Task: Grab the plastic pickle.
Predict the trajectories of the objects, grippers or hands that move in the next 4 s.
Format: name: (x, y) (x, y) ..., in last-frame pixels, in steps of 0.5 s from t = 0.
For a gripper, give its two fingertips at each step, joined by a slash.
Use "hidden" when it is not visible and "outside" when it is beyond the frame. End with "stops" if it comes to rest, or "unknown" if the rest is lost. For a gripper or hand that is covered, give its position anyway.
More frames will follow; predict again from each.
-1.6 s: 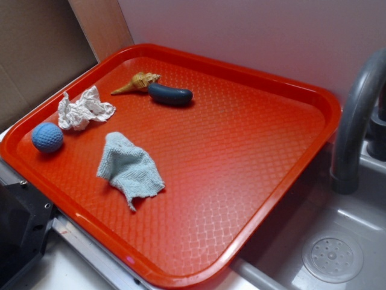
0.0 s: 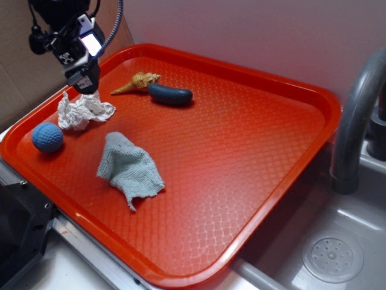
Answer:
dark green plastic pickle: (170, 95) (170, 95) (170, 95) (166, 95) (160, 98) (134, 94) (105, 72) (80, 51) (74, 36)
robot's right gripper: (115, 47)/(112, 74) (129, 51)/(129, 85) (172, 77)/(165, 110) (196, 80)/(192, 103) (189, 90)/(187, 108) (163, 86)/(162, 102) (140, 51)/(147, 64) (101, 30)/(116, 37) (105, 26)/(122, 32)

